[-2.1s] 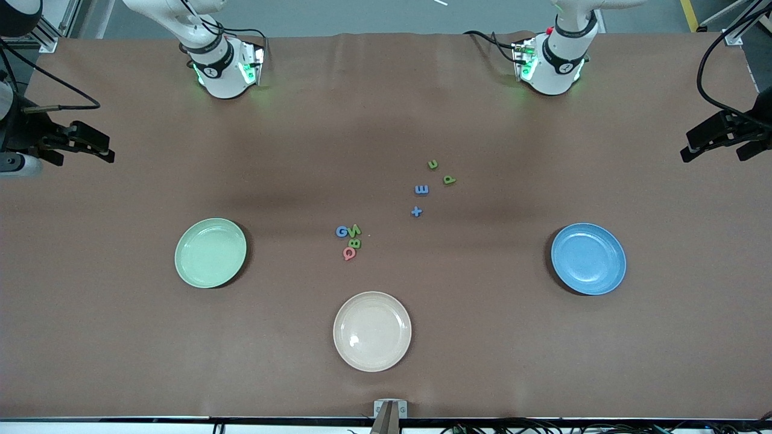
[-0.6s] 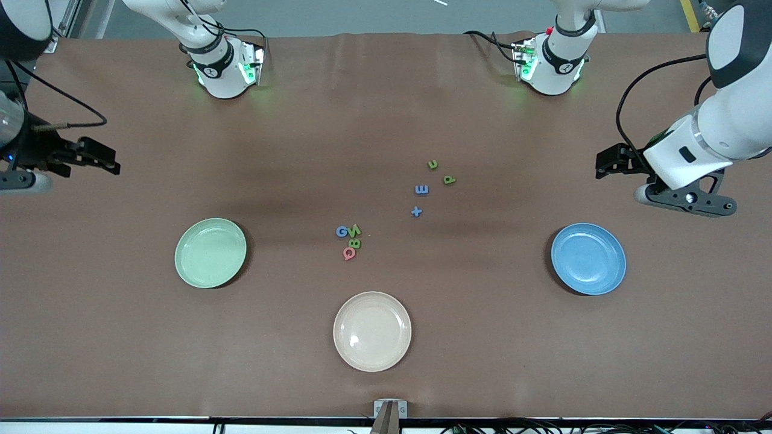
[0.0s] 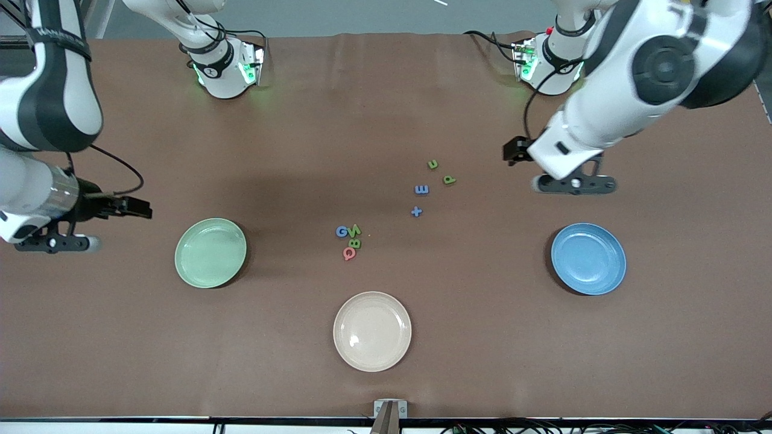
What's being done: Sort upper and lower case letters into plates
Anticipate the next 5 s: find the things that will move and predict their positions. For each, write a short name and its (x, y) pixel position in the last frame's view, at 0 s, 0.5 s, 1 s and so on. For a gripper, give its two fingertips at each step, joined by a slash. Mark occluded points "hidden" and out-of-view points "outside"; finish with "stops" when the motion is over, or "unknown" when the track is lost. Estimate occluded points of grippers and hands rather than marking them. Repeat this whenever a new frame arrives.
robot's left gripper: (511, 162)/(554, 164) (464, 155)/(501, 147) (448, 163)/(478, 153) (442, 175)/(470, 165) (435, 189)/(462, 178) (434, 190)/(460, 180) (436, 188)/(462, 178) (436, 188)/(462, 178) (437, 187)/(457, 179) stops
robot's right gripper: (110, 215)/(150, 215) (201, 236)/(233, 252) (273, 254)/(302, 268) (308, 249)/(336, 261) (327, 249)/(353, 262) (334, 251)/(356, 261) (340, 251)/(355, 258) (330, 261)/(340, 265) (255, 269)/(268, 273) (220, 252)/(232, 254) (208, 243)/(219, 245)

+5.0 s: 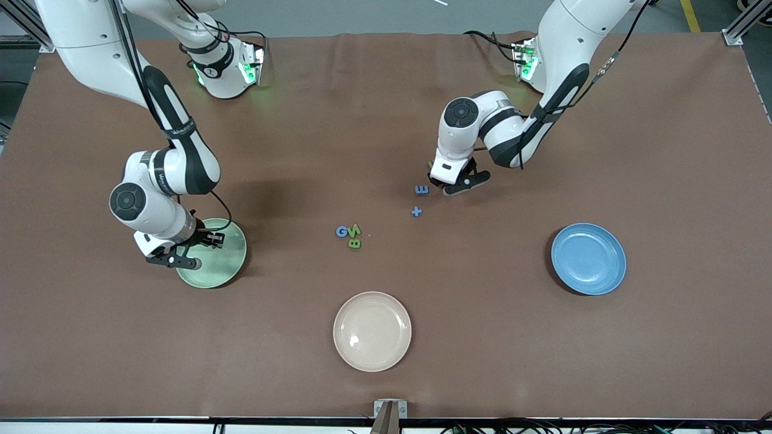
robot's left gripper: (443, 186)/(454, 182) (443, 186)/(454, 182) (451, 186)/(462, 182) (489, 188)/(502, 185) (580, 201)/(595, 202) (596, 223)/(610, 227) (597, 244)/(609, 249) (592, 248)/(605, 253) (588, 249)/(600, 254) (573, 249)/(606, 260) (515, 241)/(551, 247)
robot's right gripper: (208, 243)/(219, 244) (208, 241)/(225, 243) (221, 245)/(251, 253) (301, 230)/(326, 247) (305, 231)/(329, 249) (320, 226)/(343, 244) (327, 222)/(348, 237) (334, 226)/(346, 234) (307, 237)/(317, 243) (224, 255)/(235, 259) (218, 253)/(229, 257)

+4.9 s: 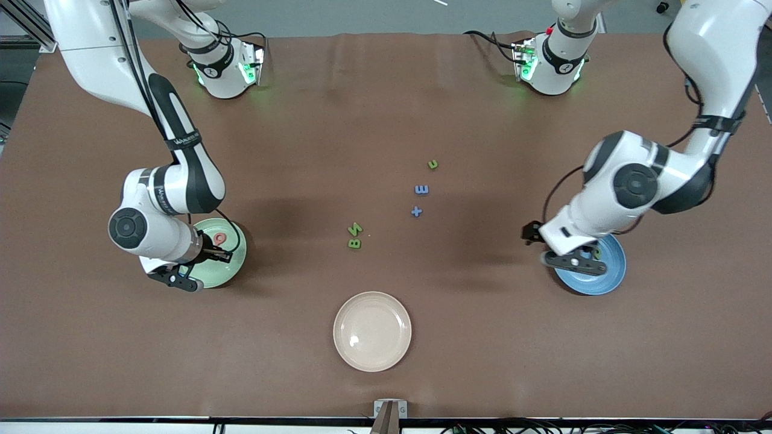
robot's left gripper: (526, 242)/(562, 249) (438, 221)/(473, 222) (407, 212)/(438, 211) (400, 217)/(430, 215) (402, 216)/(431, 214) (402, 216)/(430, 213) (403, 216)/(427, 213) (405, 215)/(425, 212) (412, 213)/(425, 211) (413, 213)/(424, 211) (420, 219)/(433, 217)
robot's right gripper: (217, 253)/(228, 257) (223, 250)/(234, 254) (219, 247)/(241, 254) (244, 241)/(273, 253) (304, 238)/(329, 256) (324, 242)/(352, 254) (340, 239)/(365, 245) (345, 244)/(362, 248) (336, 251)/(348, 254) (254, 266)/(266, 267) (184, 265)/(196, 264)

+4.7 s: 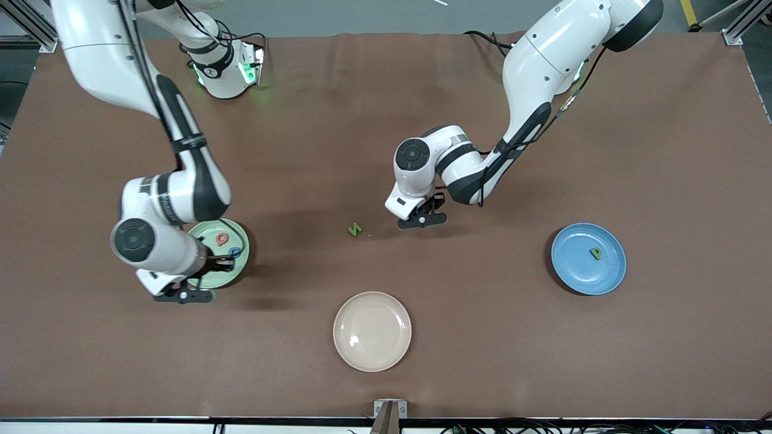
robot's left gripper: (413, 214)/(425, 212) (437, 218)/(450, 216) (510, 228)/(524, 229) (559, 246)/(573, 249) (568, 250)/(580, 254) (570, 252)/(582, 256) (568, 253)/(589, 259) (539, 237)/(575, 243) (459, 209)/(493, 207) (417, 190)/(450, 185) (401, 189)/(431, 184)
robot's right gripper: (213, 268)/(226, 268) (187, 259)/(199, 259) (198, 254)/(209, 254) (194, 254)/(208, 254) (188, 250)/(221, 252) (265, 236)/(296, 246) (311, 231)/(340, 240) (333, 226)/(359, 240) (340, 218)/(361, 238) (343, 218)/(362, 235) (349, 224)/(357, 231)

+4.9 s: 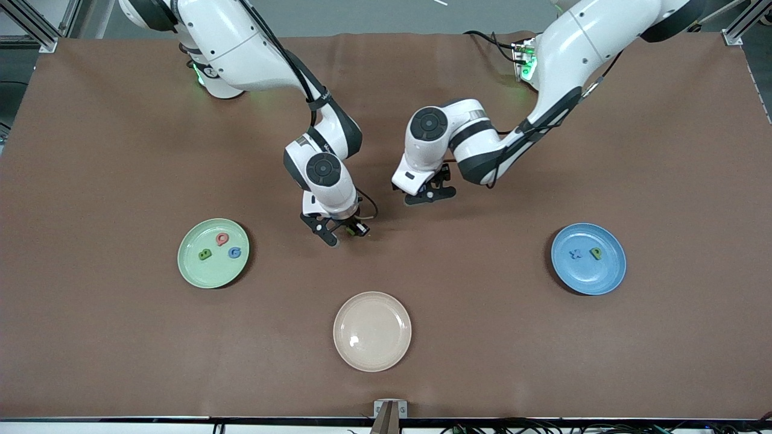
robot's left gripper: (403, 190)/(434, 184) (409, 194)/(439, 190) (410, 193)/(439, 188) (407, 193)/(435, 188) (407, 194)/(431, 189) (411, 194)/(424, 191) (412, 196)/(425, 194) (433, 208)/(446, 205) (504, 230)/(519, 230) (566, 245)/(581, 248) (595, 260)/(610, 265)
robot's right gripper: (349, 224)/(358, 231) (334, 232)/(343, 238) (279, 251)/(289, 256) (223, 260)/(234, 263) (209, 263)/(220, 266) (210, 261)/(221, 264) (213, 258)/(223, 261) (206, 256)/(228, 262) (197, 257)/(227, 263) (171, 250)/(205, 253) (137, 225)/(174, 229)

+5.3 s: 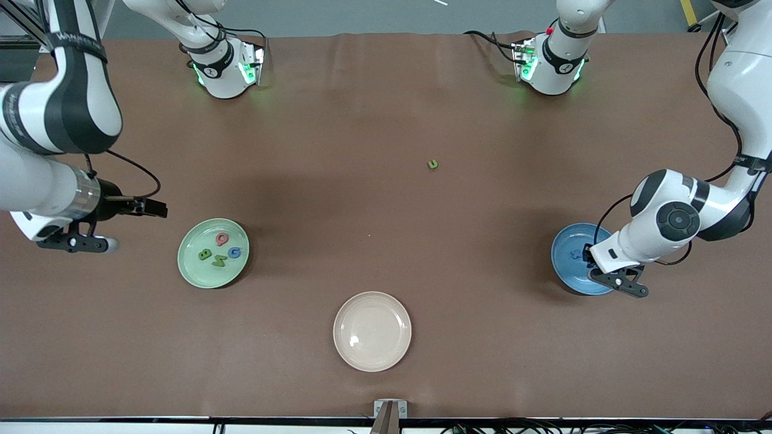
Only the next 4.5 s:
robot's left gripper: (590, 266)/(605, 271) (581, 273)/(595, 279) (579, 275)/(593, 280) (575, 261)/(609, 272) (516, 203)/(555, 206) (458, 182)/(491, 175) (434, 181)/(462, 170) (424, 179)/(452, 168) (419, 176)/(446, 165) (415, 174)/(441, 164)
robot's right gripper: (125, 209)/(164, 212) (96, 198)/(139, 198) (81, 203)/(126, 204) (73, 191)/(119, 192) (79, 180)/(125, 181) (80, 180)/(125, 181) (78, 171)/(123, 172) (74, 164)/(120, 165) stops

